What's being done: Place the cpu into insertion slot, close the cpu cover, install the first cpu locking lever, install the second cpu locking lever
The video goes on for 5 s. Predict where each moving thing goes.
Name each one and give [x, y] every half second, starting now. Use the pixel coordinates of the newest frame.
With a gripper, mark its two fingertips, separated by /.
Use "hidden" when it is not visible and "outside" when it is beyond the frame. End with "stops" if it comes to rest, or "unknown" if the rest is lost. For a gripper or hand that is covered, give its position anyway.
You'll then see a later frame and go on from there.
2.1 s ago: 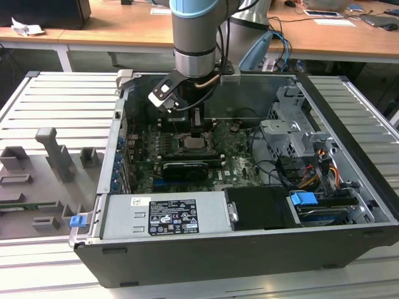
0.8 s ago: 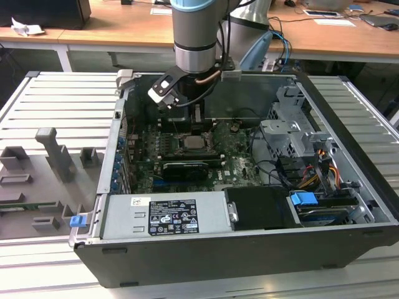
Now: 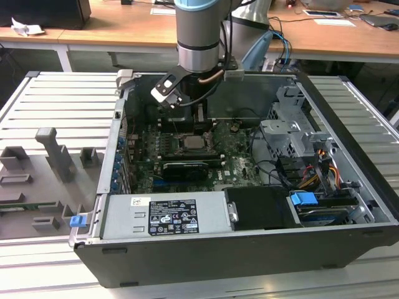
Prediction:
metal cpu socket cover: [217, 135] [217, 135] [217, 135] [217, 135] [217, 135] [217, 135] [217, 135] [215, 134] [213, 133] [210, 134] [205, 136]
gripper: [199, 136]/[199, 136] [201, 134]/[201, 134] [204, 126]/[204, 126] [213, 123]/[213, 123] [219, 123]/[219, 123] [224, 124]/[224, 123] [234, 126]/[234, 126] [234, 129]/[234, 129] [232, 129]/[232, 129] [228, 130]/[228, 129] [224, 130]/[224, 129]

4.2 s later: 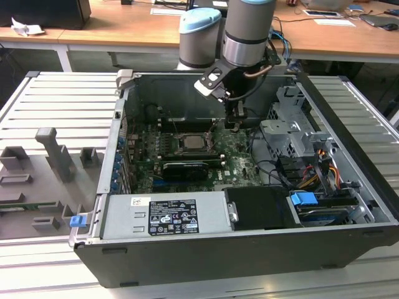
metal cpu socket cover: [213, 133] [208, 135] [204, 137] [199, 140] [195, 142] stops
gripper: [230, 129]/[230, 129] [226, 130]/[226, 129] [222, 130]/[222, 130] [213, 131]/[213, 130] [206, 133]/[206, 133] [203, 135]/[203, 134] [201, 135]/[201, 135] [200, 135]/[200, 135] [198, 135]/[198, 135] [196, 135]/[196, 135] [196, 132]/[196, 132]

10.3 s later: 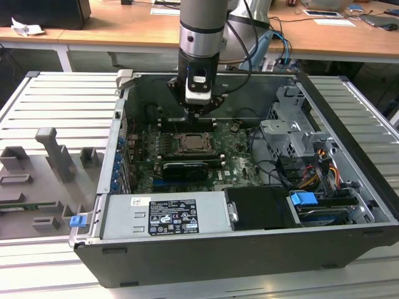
gripper: [193, 125]/[193, 125] [193, 126]/[192, 126] [192, 126]/[192, 126] [193, 126]/[192, 126] [193, 126]/[193, 126] [193, 127]/[193, 127] [193, 127]/[193, 127] [195, 127]/[194, 127] [195, 127]/[194, 127] [188, 128]/[188, 128] [179, 128]/[179, 128]

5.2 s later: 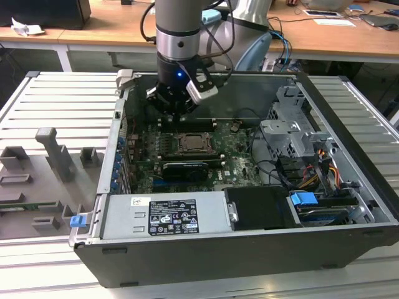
metal cpu locking lever: [175, 127] [175, 127] [175, 127] [175, 127] [178, 127] [181, 127] [184, 127] [187, 127] stops
gripper: [176, 128]/[176, 128] [168, 128]/[168, 128] [166, 125]/[166, 125] [166, 122]/[166, 122] [166, 121]/[166, 121] [172, 121]/[172, 121] [182, 120]/[182, 120] [186, 120]/[186, 120] [186, 120]/[186, 120] [189, 122]/[188, 122] [192, 123]/[191, 123]

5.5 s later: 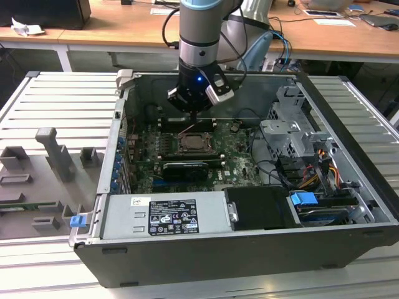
gripper: [193, 124]/[193, 124] [194, 125]/[194, 125] [197, 126]/[196, 127] [198, 128]/[198, 128] [199, 130]/[199, 130] [200, 131]/[199, 131] stops

